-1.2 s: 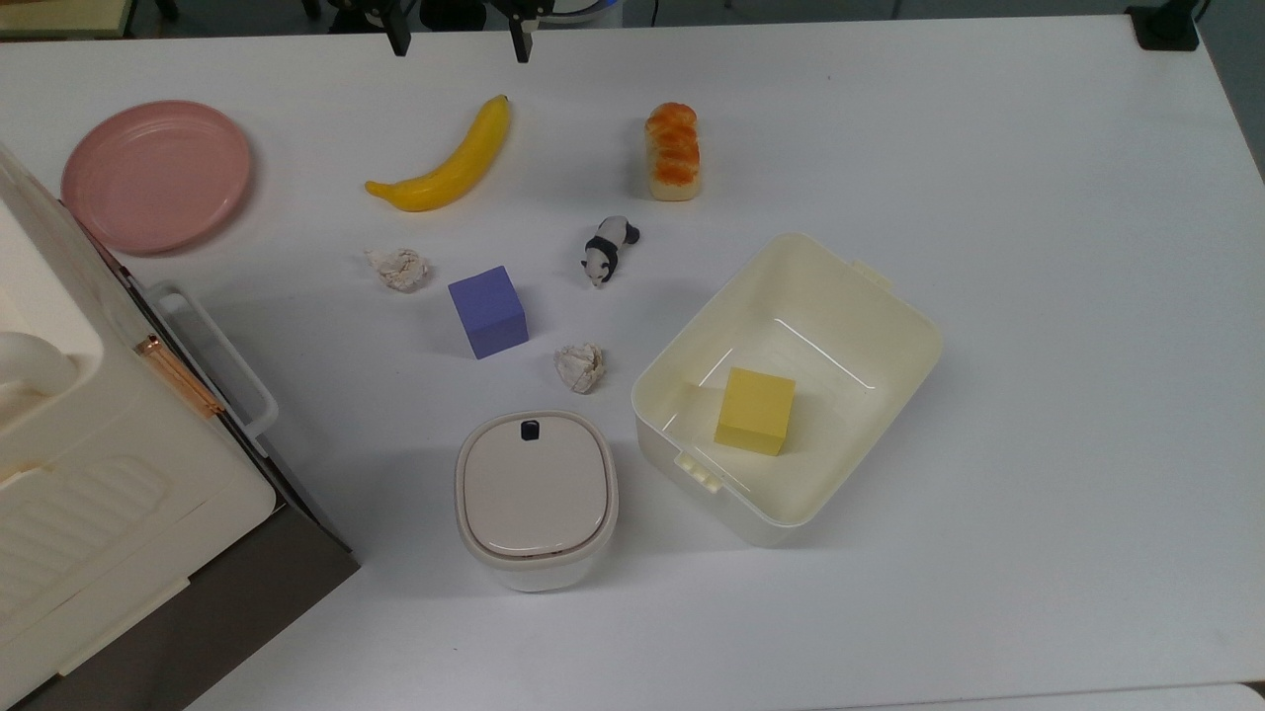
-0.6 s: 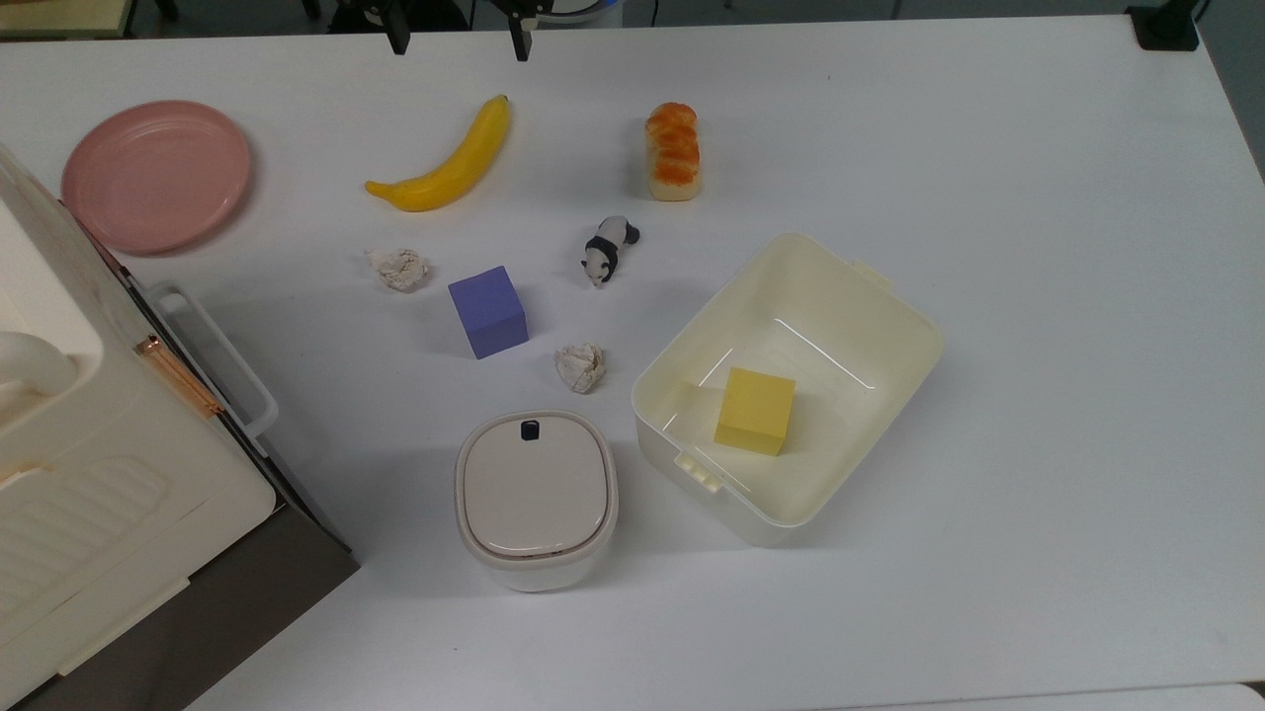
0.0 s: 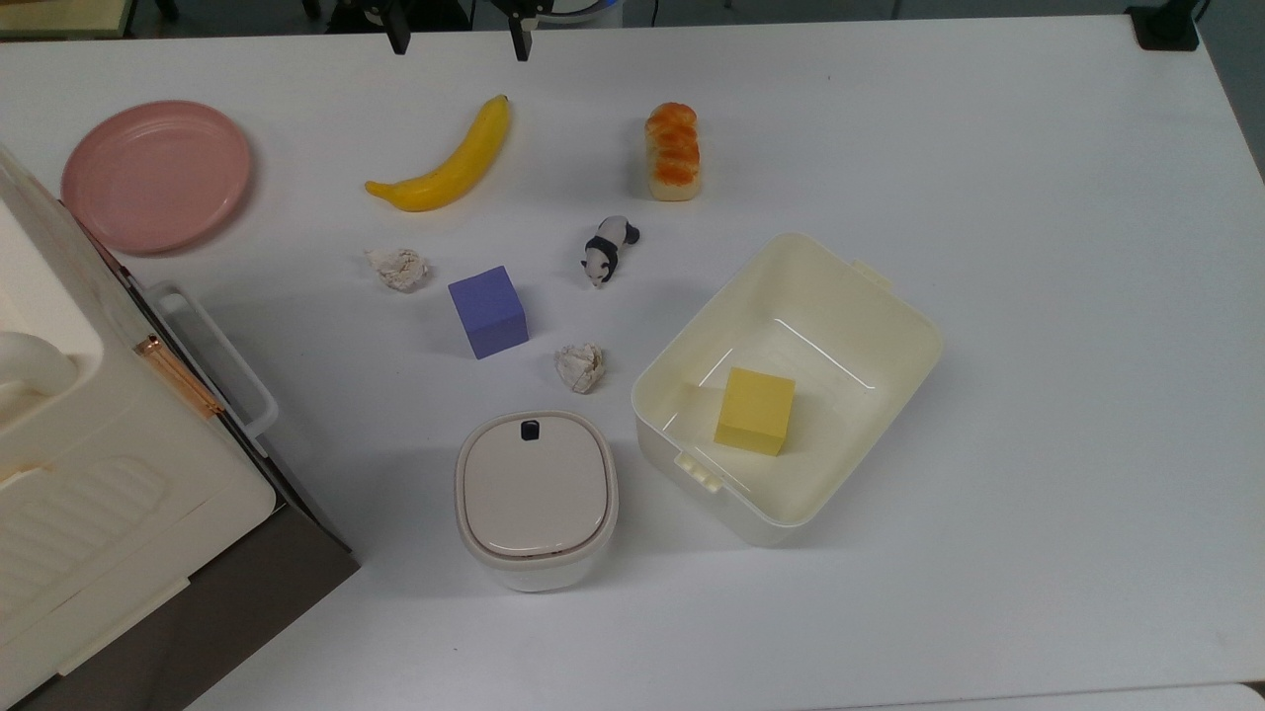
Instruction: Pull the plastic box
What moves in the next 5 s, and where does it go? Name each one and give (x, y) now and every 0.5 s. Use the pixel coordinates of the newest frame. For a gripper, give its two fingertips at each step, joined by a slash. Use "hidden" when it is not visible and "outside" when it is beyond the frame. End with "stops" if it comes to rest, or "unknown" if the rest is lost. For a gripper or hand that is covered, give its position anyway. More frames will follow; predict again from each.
cream plastic box: (787, 385) (787, 385) (787, 385) (787, 385) (787, 385) (787, 385) (787, 385) (787, 385) (784, 384) (765, 374) (729, 357)
yellow cube: (755, 411) (755, 411) (755, 411) (755, 411) (755, 411) (755, 411) (755, 411) (755, 411) (753, 409) (737, 394) (708, 379)
gripper: (408, 48)/(518, 53) (410, 47)/(520, 52) (450, 54)/(560, 54) (536, 143)/(651, 130) (653, 251)/(733, 199) (706, 305)/(759, 243) (724, 342)/(773, 280) (711, 356)/(758, 293) (702, 357)/(748, 295) (675, 340)/(722, 279) (640, 324)/(690, 267)

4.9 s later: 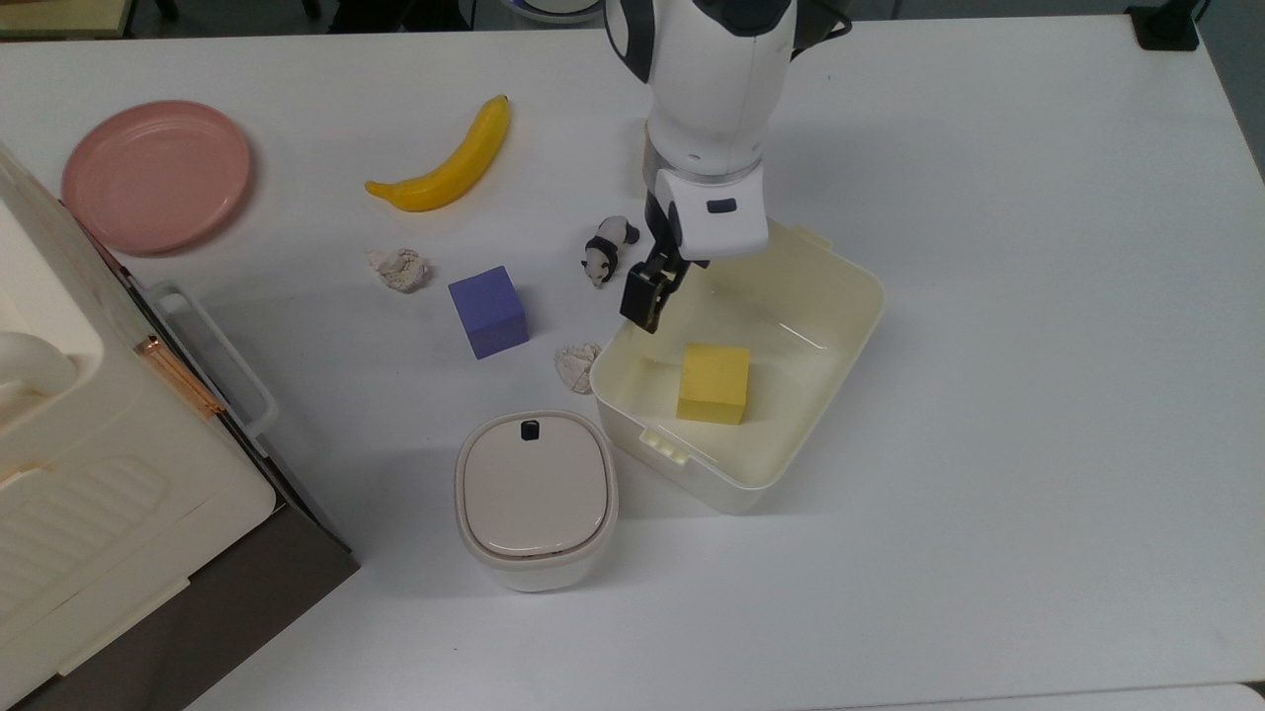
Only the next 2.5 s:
cream plastic box: (735, 361) (700, 338) (669, 319) (658, 311) stops
yellow cube: (714, 383) (680, 361) (652, 344) (642, 338) stops
gripper: (647, 327)/(697, 269) (616, 304)/(667, 248) (585, 288)/(637, 234) (577, 279)/(630, 226) (592, 260)/(667, 224) (520, 132)/(628, 136)

